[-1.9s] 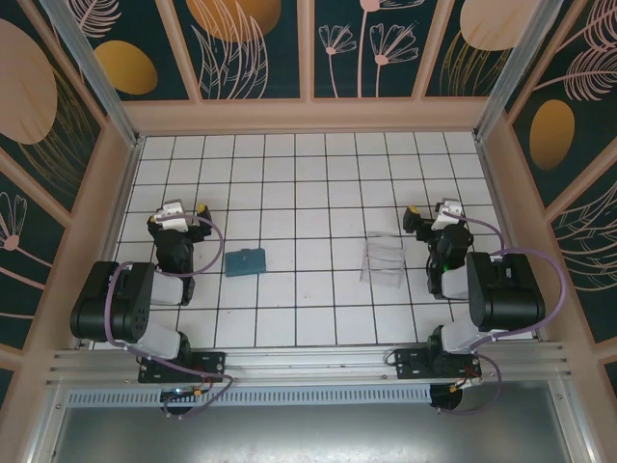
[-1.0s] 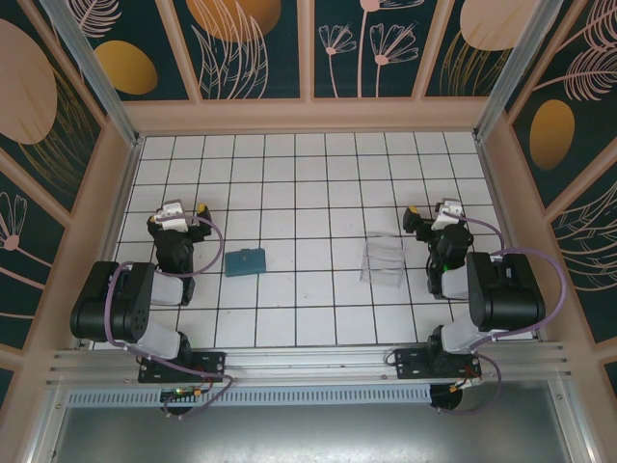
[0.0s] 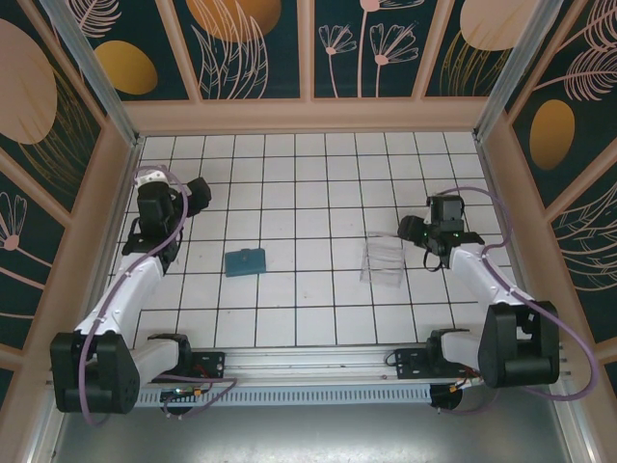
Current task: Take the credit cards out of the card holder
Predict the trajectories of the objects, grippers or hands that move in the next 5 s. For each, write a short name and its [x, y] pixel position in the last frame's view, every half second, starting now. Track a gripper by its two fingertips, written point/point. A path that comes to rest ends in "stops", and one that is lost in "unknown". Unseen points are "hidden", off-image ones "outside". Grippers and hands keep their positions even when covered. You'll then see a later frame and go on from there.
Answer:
teal card holder: [245, 262] [245, 262] [245, 262] [245, 262] [245, 262] [245, 262] [258, 266] [267, 267] [270, 267] [278, 271] [289, 275]
clear acrylic card stand: [383, 259] [383, 259] [379, 257] [354, 237] [323, 211] stops
left gripper: [159, 191]/[202, 182] [168, 198]/[206, 191] [174, 202]/[209, 196] [179, 204]/[212, 199] [201, 215]/[226, 211] [238, 237]/[252, 235] [264, 259]/[269, 257] [273, 263]/[276, 261] [271, 264]/[274, 262] [277, 267]/[280, 265] [286, 270]/[288, 268]
right gripper: [403, 228]/[430, 227] [401, 238]/[418, 236] [395, 243]/[403, 241] [366, 223]/[371, 222] [332, 196]/[336, 195] [326, 193]/[333, 192] [326, 194]/[334, 191] [334, 213]/[337, 206] [327, 222]/[329, 214] [314, 240]/[315, 233] [300, 262]/[301, 255]

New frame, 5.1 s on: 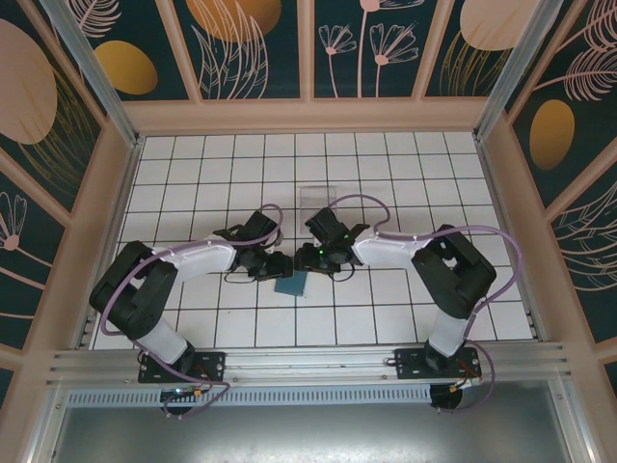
teal card holder: [291, 276] [292, 275] [292, 275] [292, 275] [292, 275] [292, 275] [292, 275] [301, 270] [305, 270] stops
left gripper: [288, 271]/[290, 268] [281, 267]/[283, 263] [278, 265]/[280, 258] [290, 267]/[292, 261] [295, 270]/[297, 265] [293, 270]/[295, 266] [289, 267]/[291, 263] [292, 259]/[293, 255] [293, 258]/[294, 254] [292, 258]/[293, 254] [289, 262]/[290, 258]
right gripper: [297, 266]/[298, 259] [299, 266]/[300, 261] [301, 266]/[302, 262] [302, 266]/[303, 262] [303, 266]/[304, 262] [304, 266]/[305, 262] [304, 266]/[305, 262] [310, 265]/[311, 261] [306, 262]/[307, 258] [301, 262]/[302, 258] [309, 265]/[310, 262]

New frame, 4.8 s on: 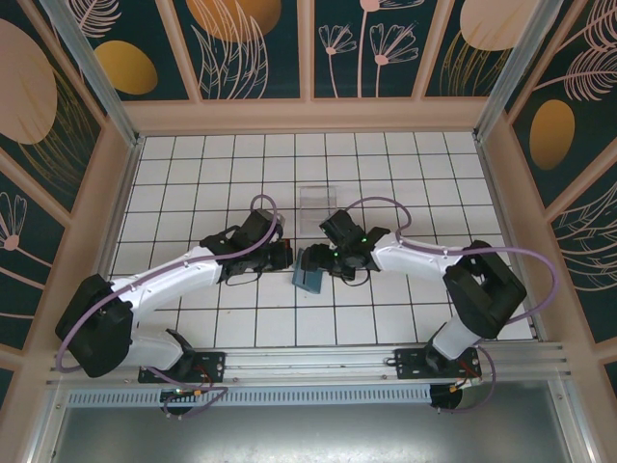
teal card holder: [308, 270] [308, 273] [314, 276] [310, 281] [310, 284] [309, 283] [305, 283] [302, 283] [304, 283] stops
black credit card: [310, 271] [310, 273] [312, 276] [305, 281] [303, 283] stops
left gripper: [290, 259]/[291, 256] [286, 266]/[287, 262] [287, 273]/[288, 269] [280, 275]/[281, 271] [276, 278]/[277, 274] [277, 270]/[278, 267] [283, 269]/[284, 265] [289, 277]/[290, 273] stops
right gripper: [304, 264]/[305, 260] [316, 267]/[317, 263] [327, 270]/[328, 266] [330, 278]/[331, 274] [336, 286]/[337, 282] [337, 287]/[338, 283] [329, 278]/[330, 273] [318, 264]/[320, 257] [315, 274]/[317, 265] [311, 281]/[313, 271] [309, 283]/[311, 274]

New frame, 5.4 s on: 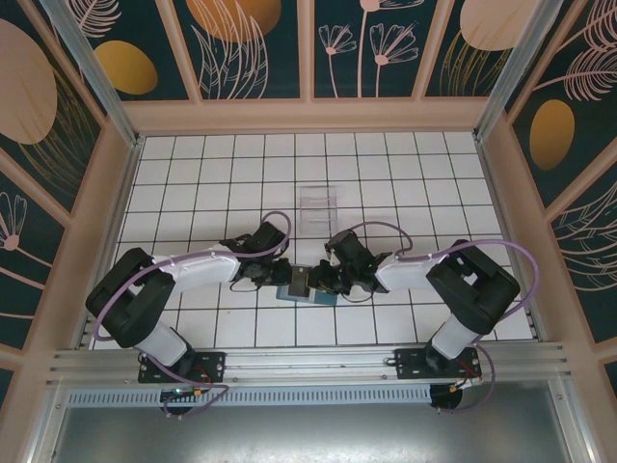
black credit card: [300, 282] [301, 282] [302, 282] [304, 282] [310, 271] [316, 260] [321, 247] [318, 229] [317, 212] [320, 214] [320, 218]
right gripper: [308, 283]/[309, 276] [309, 283]/[310, 277] [310, 283]/[311, 278] [311, 283]/[312, 280] [316, 272]/[317, 269] [321, 261]/[322, 258] [325, 248]/[326, 245] [324, 231]/[325, 228] [323, 215]/[324, 212] stops

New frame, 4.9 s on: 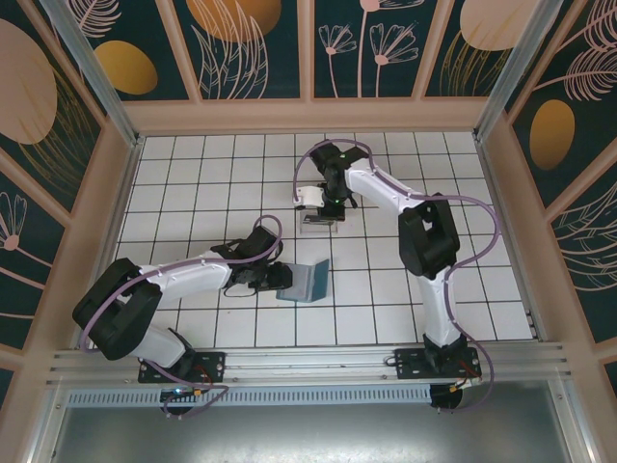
left gripper: [288, 284]/[289, 280] [288, 284]/[289, 280] [288, 284]/[289, 280] [288, 284]/[289, 280] [287, 281]/[288, 277] [283, 273]/[284, 270] [276, 265]/[277, 261] [266, 259]/[267, 255] [257, 254]/[258, 251] stops
right gripper: [326, 218]/[326, 215] [324, 220]/[324, 217] [322, 222]/[322, 218] [321, 221]/[321, 215] [318, 213]/[318, 205] [309, 219]/[309, 211] [295, 249]/[295, 240] [285, 265]/[286, 257] [277, 273]/[278, 266] [276, 277]/[277, 269] [278, 278]/[279, 271]

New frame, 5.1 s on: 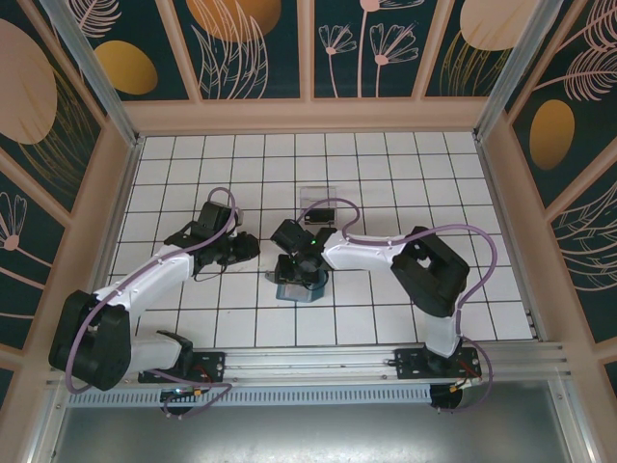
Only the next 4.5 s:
teal card holder: [302, 282] [306, 283] [312, 283] [321, 284] [324, 284] [323, 284] [325, 284] [323, 284] stops
left gripper: [256, 252]/[257, 248] [258, 250]/[259, 246] [259, 247]/[260, 243] [260, 246]/[261, 242] [261, 245]/[262, 241] [262, 243]/[263, 239] [278, 244]/[279, 240] [284, 247]/[285, 243] [287, 250]/[288, 247] [290, 254]/[291, 250]
right gripper: [279, 278]/[280, 271] [288, 278]/[289, 273] [297, 279]/[298, 274] [313, 281]/[314, 276] [332, 282]/[333, 277] [346, 282]/[347, 277] [363, 286]/[364, 281] [356, 286]/[357, 281] [343, 285]/[344, 281] [329, 285]/[330, 280]

